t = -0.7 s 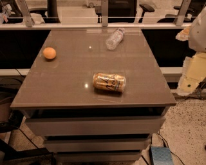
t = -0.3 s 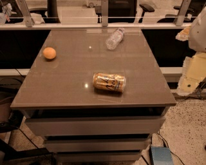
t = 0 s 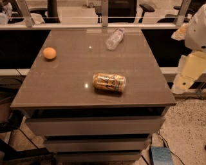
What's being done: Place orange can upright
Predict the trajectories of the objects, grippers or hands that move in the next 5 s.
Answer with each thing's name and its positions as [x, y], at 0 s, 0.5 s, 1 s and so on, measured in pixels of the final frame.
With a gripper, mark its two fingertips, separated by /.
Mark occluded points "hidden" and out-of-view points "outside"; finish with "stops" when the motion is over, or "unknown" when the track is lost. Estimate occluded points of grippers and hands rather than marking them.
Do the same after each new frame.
orange soda can: [109, 82] [109, 82] [109, 82] [109, 82] [109, 82] [109, 82] [109, 82] [109, 82] [110, 80] [112, 74] [114, 67]
robot gripper: [176, 91]/[173, 36] [149, 96]/[147, 41] [124, 102]/[125, 48] [107, 107]/[110, 54] [105, 104]/[109, 56] [102, 102]/[107, 59] [100, 100]/[106, 62] [99, 96]/[104, 70] [100, 89]/[104, 72] [100, 81]/[105, 65] [102, 70]/[108, 55]

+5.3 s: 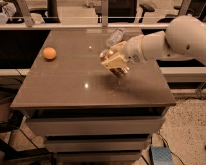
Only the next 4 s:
orange soda can: [114, 63] [114, 58] [114, 59] [114, 63] [116, 65] stops
robot gripper: [103, 63]/[110, 49] [104, 56]/[113, 44] [105, 56]/[114, 46] [106, 60]/[115, 50] [108, 61]/[117, 52] [109, 63]/[119, 54] [109, 63]/[121, 54] [112, 74]/[128, 54] [118, 82]/[137, 54]

